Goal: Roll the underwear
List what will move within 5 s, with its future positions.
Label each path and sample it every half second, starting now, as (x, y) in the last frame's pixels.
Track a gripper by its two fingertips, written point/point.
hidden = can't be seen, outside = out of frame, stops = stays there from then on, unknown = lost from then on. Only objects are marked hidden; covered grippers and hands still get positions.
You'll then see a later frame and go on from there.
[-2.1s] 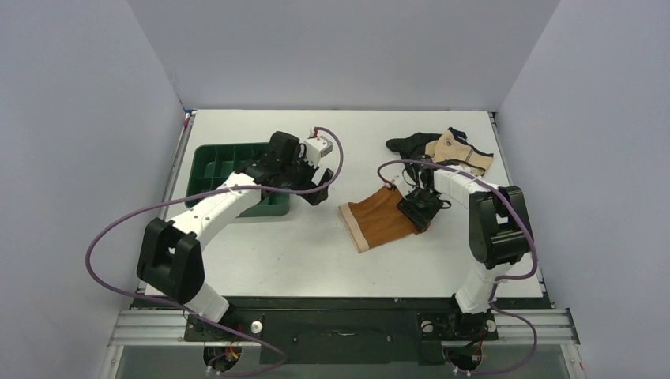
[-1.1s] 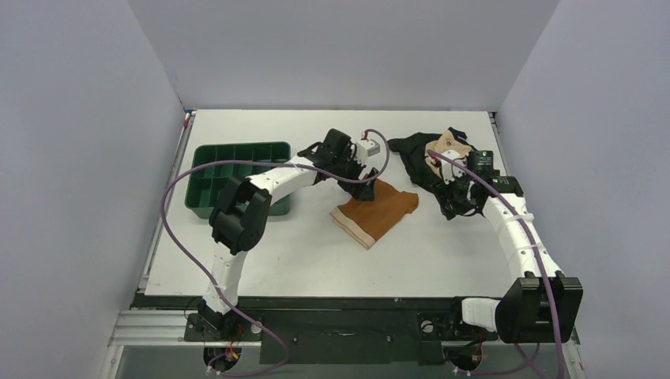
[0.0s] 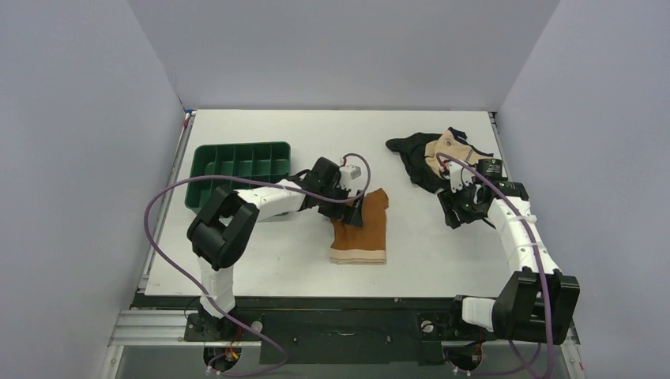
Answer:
brown underwear with beige waistband: (359, 229) (361, 232) (363, 234) (366, 237) (367, 224) (367, 208) (365, 203) (363, 199) (363, 200) (363, 201) (361, 210)
robot's left gripper: (342, 217)/(363, 225) (350, 225)/(366, 244) (373, 217)/(380, 240) (381, 250)/(388, 270) (397, 233)/(410, 246) (384, 186)/(403, 184) (368, 183)/(387, 187) (325, 185)/(344, 203) (314, 190)/(332, 212) (314, 191)/(331, 214) (321, 207)/(335, 233)
robot's right gripper: (448, 223)/(463, 215) (445, 224)/(460, 216) (449, 222)/(464, 214) (458, 224)/(474, 217) (467, 224)/(484, 219) (468, 223)/(484, 218) (456, 220)/(471, 215) (410, 202)/(422, 195) (387, 205)/(398, 197) (394, 208)/(406, 200) (392, 227)/(402, 217)

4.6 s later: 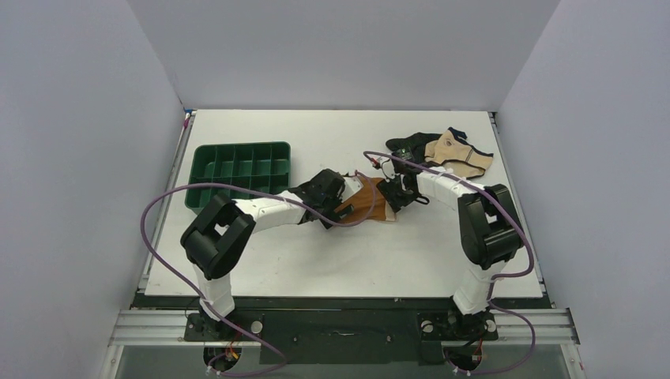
brown underwear with beige waistband: (363, 201) (361, 213) (359, 219) (358, 219) (357, 218) (355, 215) (354, 213) (358, 215) (362, 218) stops
robot's left gripper: (314, 193)/(330, 216) (320, 210)/(334, 236) (309, 213)/(322, 241) (298, 210)/(314, 237) (296, 214)/(311, 241) (297, 215)/(312, 242) (300, 216)/(313, 243) (318, 222)/(326, 252) (337, 227)/(340, 257) (344, 221)/(346, 244) (352, 238)/(353, 241)
robot's right gripper: (394, 209)/(406, 201) (393, 231)/(403, 220) (396, 232)/(404, 219) (391, 246)/(396, 231) (391, 245)/(394, 229) (392, 235)/(393, 229) (392, 232)/(392, 229) (390, 244)/(391, 242) (390, 249)/(393, 241) (394, 249)/(398, 241) (402, 245)/(406, 237)

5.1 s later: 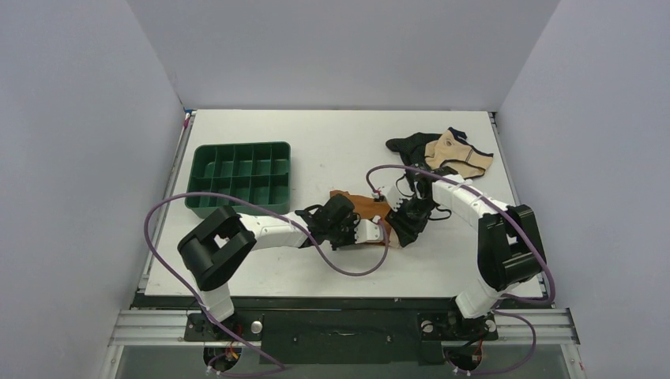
brown underwear with beige waistband: (363, 220) (362, 220) (361, 219) (360, 219) (359, 219) (359, 217) (358, 216) (357, 218) (356, 224) (355, 229) (356, 234)
robot's left gripper: (353, 239)/(353, 241) (349, 245)/(349, 246) (349, 233)/(349, 234) (354, 227)/(354, 227) (351, 221)/(351, 221) (354, 217)/(355, 216) (355, 216)/(355, 216) (354, 217)/(355, 216) (348, 223)/(348, 223) (341, 229)/(343, 229) (334, 229)/(342, 234)
robot's right gripper: (402, 245)/(407, 237) (404, 249)/(409, 241) (400, 249)/(405, 239) (394, 250)/(399, 236) (386, 252)/(392, 232) (379, 252)/(387, 229) (375, 251)/(385, 227) (379, 243)/(386, 230) (381, 243)/(382, 241) (380, 252)/(380, 250) (382, 254)/(382, 252)

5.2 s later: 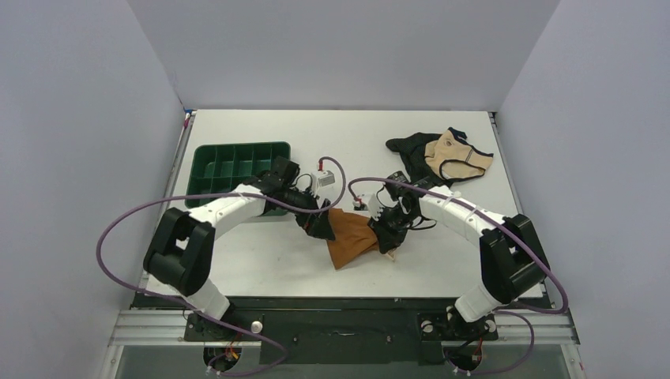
brown underwear with beige waistband: (357, 237) (356, 232) (357, 228) (357, 226) (357, 227) (360, 239) (362, 250) (357, 248) (353, 246) (349, 245) (346, 243)
robot's left gripper: (325, 224)/(335, 238) (332, 217)/(345, 242) (349, 226)/(361, 255) (350, 227)/(363, 256) (346, 229)/(353, 245) (347, 247)/(347, 248) (350, 264)/(350, 265) (337, 269)/(337, 273) (330, 266)/(331, 272) (335, 246)/(341, 269) (349, 235)/(357, 265)
robot's right gripper: (381, 251)/(382, 249) (382, 242)/(382, 241) (383, 239)/(384, 238) (383, 240)/(384, 239) (384, 240)/(385, 239) (387, 243)/(387, 242) (393, 255)/(393, 254) (387, 248)/(387, 247) (382, 245)/(382, 244) (377, 244)/(377, 243) (372, 237)/(372, 236)

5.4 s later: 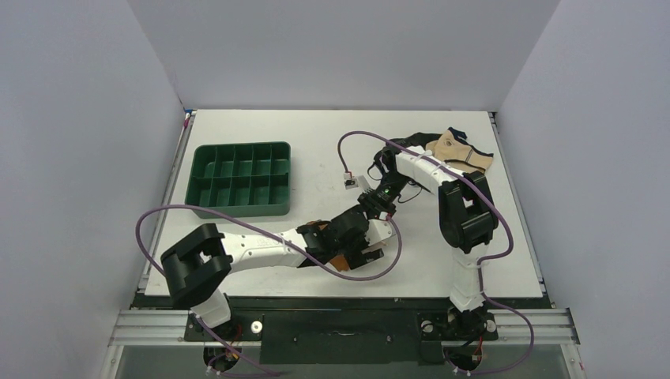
brown underwear with beige waistband: (343, 242) (344, 239) (348, 235) (350, 239) (350, 250) (349, 257) (349, 259) (349, 259) (349, 258) (344, 248) (337, 243)
robot's left gripper: (352, 223)/(365, 253) (353, 224)/(366, 253) (345, 233)/(351, 249) (344, 248)/(345, 249) (347, 260)/(347, 261) (344, 261)/(344, 262) (346, 265)/(346, 266) (350, 265)/(350, 266) (352, 263)/(352, 264) (332, 248)/(333, 249) (321, 246)/(322, 249)
robot's right gripper: (371, 237)/(372, 237) (372, 238)/(373, 237) (376, 241)/(376, 240) (378, 240)/(378, 239) (384, 248)/(384, 247) (382, 246)/(384, 243) (382, 248)/(387, 236) (386, 245)/(391, 228) (390, 241)/(396, 222) (395, 255)/(399, 235) (397, 251)/(404, 234)

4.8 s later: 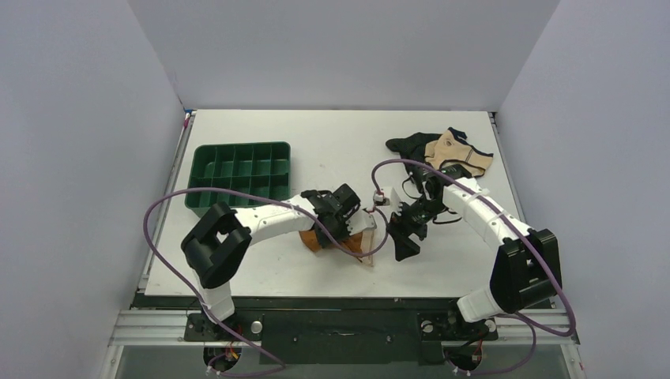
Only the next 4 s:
robot's left gripper: (327, 241)/(328, 243) (315, 234)/(321, 255) (316, 228)/(322, 260) (317, 240)/(318, 272) (319, 245)/(316, 277) (324, 253)/(318, 283) (321, 241)/(321, 272) (333, 237)/(336, 268) (342, 241)/(344, 258)
robot's right gripper: (397, 259)/(400, 239) (392, 234)/(403, 221) (371, 235)/(382, 222) (362, 234)/(370, 225) (363, 230)/(364, 229) (378, 223)/(379, 222) (388, 224)/(395, 217) (399, 234)/(406, 226) (408, 237)/(415, 230)

